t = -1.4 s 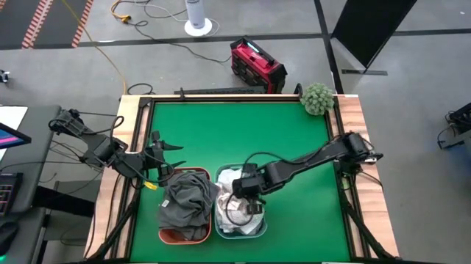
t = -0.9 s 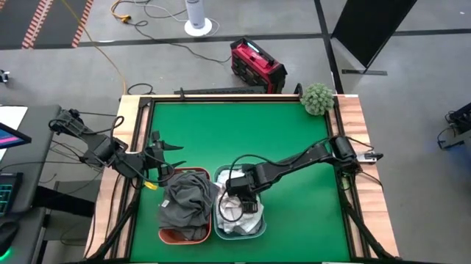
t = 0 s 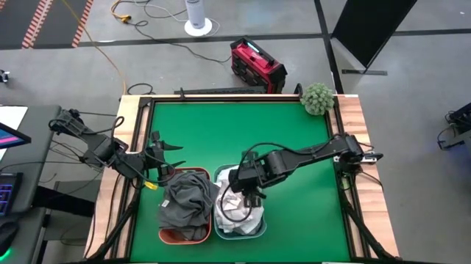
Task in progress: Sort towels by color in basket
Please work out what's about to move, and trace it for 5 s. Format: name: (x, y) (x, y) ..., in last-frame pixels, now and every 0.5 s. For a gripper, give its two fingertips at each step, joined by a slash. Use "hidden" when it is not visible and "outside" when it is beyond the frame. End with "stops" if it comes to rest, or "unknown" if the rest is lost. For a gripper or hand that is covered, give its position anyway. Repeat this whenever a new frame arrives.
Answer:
robot's left gripper: (183, 148)/(185, 160) (183, 148)/(185, 160) (183, 148)/(185, 160) (183, 151)/(184, 163) (188, 158)/(189, 171) (173, 144)/(175, 156) (164, 136)/(166, 148) (159, 133)/(160, 144) (160, 135)/(161, 146) (162, 164)/(159, 172) (170, 166)/(169, 172)
robot's right gripper: (242, 186)/(242, 174) (233, 200)/(232, 193) (232, 194)/(232, 187) (238, 180)/(237, 173) (252, 162)/(253, 155) (270, 152)/(271, 145) (282, 152)/(283, 144) (283, 145)/(285, 137) (291, 141)/(293, 134) (306, 140)/(307, 132) (308, 144)/(309, 136)

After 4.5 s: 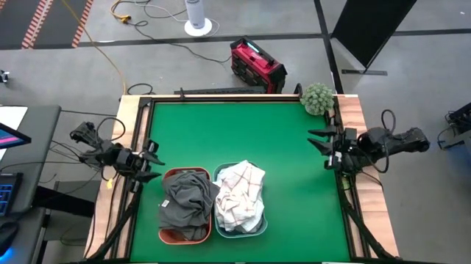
robot's left gripper: (162, 164)/(159, 172) (170, 166)/(169, 172) (178, 156)/(178, 161) (181, 152)/(181, 157) (184, 154)/(184, 159) stops
robot's right gripper: (306, 140)/(307, 132) (308, 144)/(309, 136) (303, 142)/(304, 135) (299, 140)/(301, 134) (296, 146)/(298, 140) stops

